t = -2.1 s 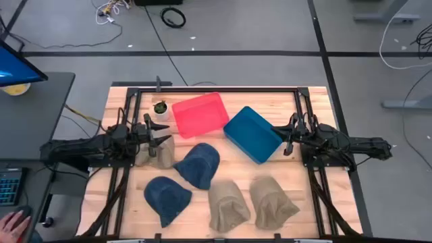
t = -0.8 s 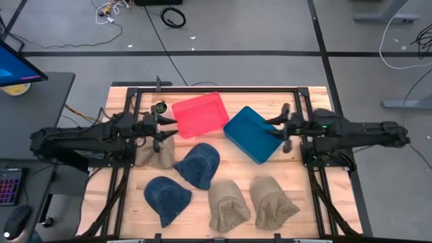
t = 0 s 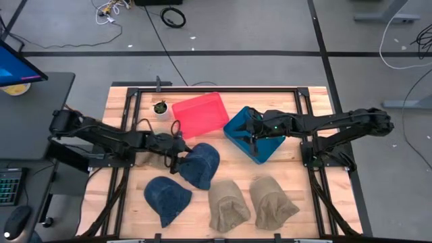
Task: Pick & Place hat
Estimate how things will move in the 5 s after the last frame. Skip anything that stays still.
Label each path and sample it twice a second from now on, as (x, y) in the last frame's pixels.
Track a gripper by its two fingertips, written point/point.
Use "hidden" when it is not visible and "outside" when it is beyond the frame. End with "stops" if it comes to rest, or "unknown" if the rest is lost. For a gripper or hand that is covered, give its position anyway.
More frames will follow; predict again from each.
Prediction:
dark blue cap: (198, 165) (198, 165) (210, 166) (200, 111) (196, 106) (195, 118) stops
robot's left gripper: (194, 153)/(193, 161) (192, 156)/(192, 160) (202, 155)/(202, 156) (192, 102)/(192, 102) (185, 104)/(184, 105) (190, 112)/(190, 113) (189, 113)/(189, 116) (194, 104)/(193, 113) (194, 140)/(192, 148) (181, 176)/(182, 184) (165, 187)/(169, 195)
robot's right gripper: (232, 137)/(233, 130) (233, 137)/(233, 131) (235, 139)/(235, 132) (235, 139)/(235, 132) (235, 139)/(235, 133) (235, 139)/(235, 133) (236, 140)/(236, 134) (236, 140)/(237, 134) (237, 140)/(237, 134) (234, 144)/(234, 139) (229, 144)/(229, 139)

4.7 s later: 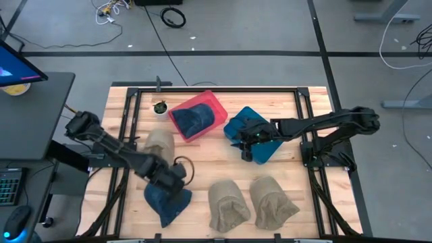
dark blue cap: (167, 199) (167, 199) (168, 189) (168, 179) (175, 162) (185, 140) (196, 119) (200, 116) stops
robot's left gripper: (175, 184)/(178, 192) (162, 191)/(166, 198) (162, 191)/(163, 195) (165, 187)/(165, 188) (172, 149)/(172, 149) (192, 116)/(192, 116) (201, 106)/(201, 106) (208, 109)/(207, 109) (210, 106)/(207, 110) (206, 108)/(203, 115) (206, 114)/(202, 121)
robot's right gripper: (231, 145)/(232, 139) (228, 144)/(228, 138) (225, 142)/(226, 137) (225, 142)/(226, 137) (226, 143)/(226, 137) (227, 148)/(227, 142) (227, 148)/(227, 142) (227, 148)/(227, 142) (227, 148)/(228, 142) (242, 148)/(243, 143) (264, 179)/(263, 174)

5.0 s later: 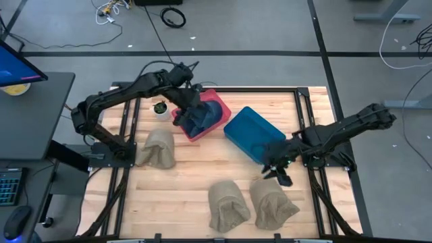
beige cap: (272, 203) (272, 203) (270, 201) (267, 200) (265, 198) (262, 131) (258, 125) (254, 133) stops
robot's left gripper: (206, 114)/(202, 121) (210, 114)/(206, 122) (209, 113)/(205, 121) (208, 113)/(205, 121) (208, 113)/(205, 121) (209, 113)/(205, 121) (209, 113)/(205, 121) (209, 113)/(205, 121) (209, 113)/(205, 121) (208, 113)/(205, 121) (210, 125)/(207, 133)
robot's right gripper: (264, 179)/(263, 174) (279, 200)/(278, 192) (276, 201)/(275, 191) (272, 194)/(271, 190) (271, 188)/(271, 187) (270, 127)/(270, 127) (261, 120)/(261, 119) (256, 126)/(256, 126) (254, 123)/(255, 118) (241, 149)/(240, 140) (238, 188)/(234, 180)

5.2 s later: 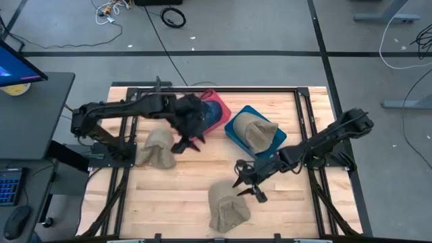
beige cap: (254, 132) (254, 132) (254, 132) (254, 132) (254, 132) (250, 132) (245, 133) (241, 134) (241, 134) (240, 134) (236, 135)
beige cap: (227, 206) (227, 206) (227, 206) (231, 202) (248, 161) (249, 152) (249, 142) (249, 134) (249, 134) (249, 135) (244, 136)
teal plastic bin: (255, 134) (255, 134) (255, 134) (255, 134) (255, 134) (251, 134) (247, 134) (244, 134) (244, 134) (243, 135) (239, 135)
robot's left gripper: (205, 142)/(200, 150) (192, 132)/(191, 141) (184, 141)/(186, 150) (182, 151)/(185, 159) (183, 151)/(186, 159) (185, 150)/(188, 158) (185, 149)/(188, 157) stops
robot's right gripper: (237, 196)/(233, 188) (235, 206)/(231, 198) (234, 205)/(231, 197) (233, 194)/(233, 194) (253, 156)/(253, 156) (269, 129)/(269, 129) (261, 132)/(261, 132) (255, 131)/(255, 128) (255, 131)/(257, 123) (265, 124)/(269, 118) (259, 130)/(259, 130)

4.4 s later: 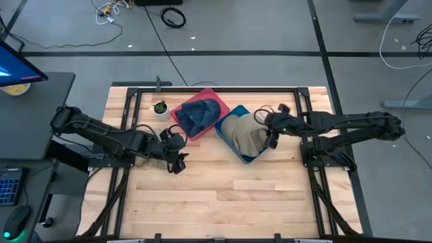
beige cap: (241, 134) (237, 135) (233, 136) (229, 137) (229, 137) (229, 137) (229, 137) (229, 137) (230, 137) (236, 139) (241, 140)
beige cap: (250, 134) (245, 136) (241, 137) (236, 139) (236, 139) (236, 139) (236, 139) (236, 139) (237, 139) (242, 140) (246, 141)
beige cap: (157, 149) (157, 149) (157, 149) (157, 149) (157, 149) (157, 149) (157, 149) (157, 149) (170, 146) (188, 142) (201, 140)
teal plastic bin: (244, 134) (239, 135) (235, 136) (231, 137) (231, 137) (231, 137) (231, 137) (231, 137) (232, 137) (237, 139) (240, 140)
robot's left gripper: (185, 146)/(188, 154) (185, 146)/(188, 154) (186, 146)/(189, 154) (186, 146)/(189, 154) (186, 148)/(188, 156) (185, 160)/(186, 169) (164, 140)/(167, 147) (151, 139)/(154, 147) (161, 142)/(161, 143) (180, 135)/(180, 135) (195, 133)/(195, 133)
robot's right gripper: (261, 128)/(264, 120) (262, 130)/(262, 130) (252, 134)/(252, 134) (250, 135)/(250, 135) (247, 133)/(248, 132) (244, 136)/(246, 131) (243, 142)/(244, 137) (243, 143)/(244, 138) (236, 145)/(237, 138) (213, 145)/(214, 132) (199, 142)/(200, 131)

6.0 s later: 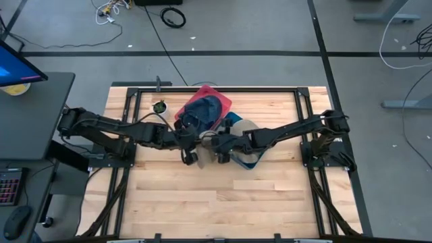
beige cap: (241, 140) (237, 140) (236, 140) (229, 140) (224, 145) stops
beige cap: (246, 141) (244, 141) (242, 140) (236, 140) (230, 146) (229, 147) stops
beige cap: (207, 148) (238, 143) (250, 145) (244, 145) (240, 149) (237, 149) (234, 148) stops
teal plastic bin: (240, 140) (240, 140) (240, 140) (232, 141) (227, 148) stops
robot's left gripper: (200, 140)/(201, 141) (198, 133)/(201, 140) stops
robot's right gripper: (212, 137)/(212, 136) (240, 132)/(240, 131) (264, 135)/(264, 135) (249, 139)/(249, 138) (247, 145)/(247, 144) (256, 146)/(256, 145) (238, 140)/(238, 139) (232, 142)/(231, 138) (238, 148)/(237, 139) (251, 131)/(251, 131) (246, 137)/(246, 137)

